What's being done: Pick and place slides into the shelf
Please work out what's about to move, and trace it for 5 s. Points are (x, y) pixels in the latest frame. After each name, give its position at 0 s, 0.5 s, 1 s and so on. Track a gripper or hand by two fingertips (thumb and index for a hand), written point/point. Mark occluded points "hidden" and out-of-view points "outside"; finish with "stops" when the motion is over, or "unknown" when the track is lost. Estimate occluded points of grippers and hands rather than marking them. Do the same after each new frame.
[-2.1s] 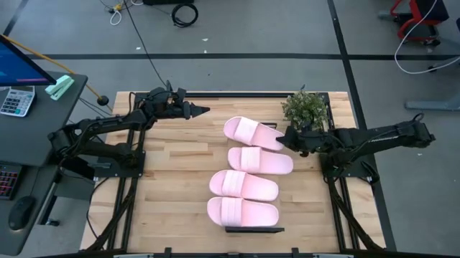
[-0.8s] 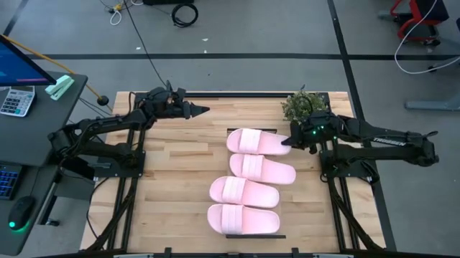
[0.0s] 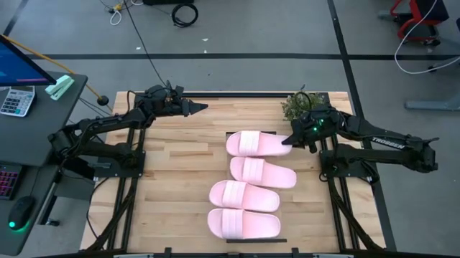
pink slide sandal: (259, 144) (250, 138) (241, 141) (239, 143) (241, 142) (245, 141) (250, 141) stops
robot's right gripper: (282, 145)/(283, 146) (274, 133)/(274, 134) (261, 138)/(262, 140) (259, 140)/(260, 141) (263, 139)/(264, 140) (263, 138)/(265, 139) (271, 136)/(274, 138) (273, 138)/(278, 143) (293, 141)/(300, 143) (299, 162)/(307, 164) (293, 174)/(300, 176)

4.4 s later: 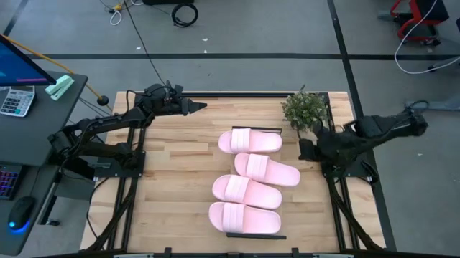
pink slide sandal: (267, 169) (267, 169) (267, 169) (266, 169) (264, 169) (263, 167) (260, 165) stops
robot's right gripper: (298, 159)/(306, 161) (295, 174)/(302, 176) (294, 175)/(302, 177) (292, 176)/(300, 177) (292, 174)/(294, 175) (293, 167)/(294, 167) (289, 165)/(290, 165) (286, 163)/(289, 163) (284, 163)/(294, 163) (299, 148)/(303, 148) (298, 131)/(299, 131)

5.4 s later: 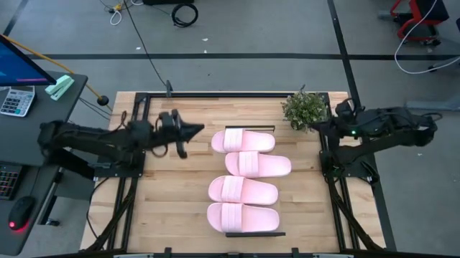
robot's left gripper: (204, 123)/(204, 123) (191, 119)/(191, 119) (161, 116)/(161, 116) (163, 124)/(163, 124) (172, 131)/(172, 131) (176, 134)/(176, 134) stops
robot's right gripper: (309, 126)/(310, 126) (296, 131)/(296, 131) (285, 127)/(285, 127) (284, 126)/(284, 126) (286, 126)/(286, 126) (305, 125)/(305, 125) (320, 124)/(320, 124) (304, 134)/(304, 134) (296, 137)/(296, 137) (290, 148)/(290, 148) (287, 151)/(287, 151)

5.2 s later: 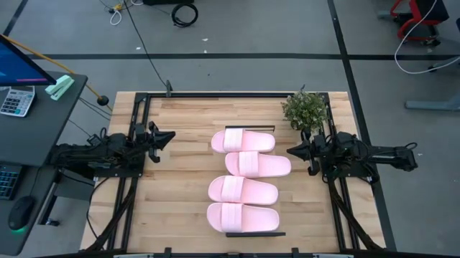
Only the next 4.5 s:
human hand: outside outside outside outside (0, 239)/(3, 225) (0, 224)/(7, 211) (0, 219)/(4, 207) (0, 218)/(8, 205) stops

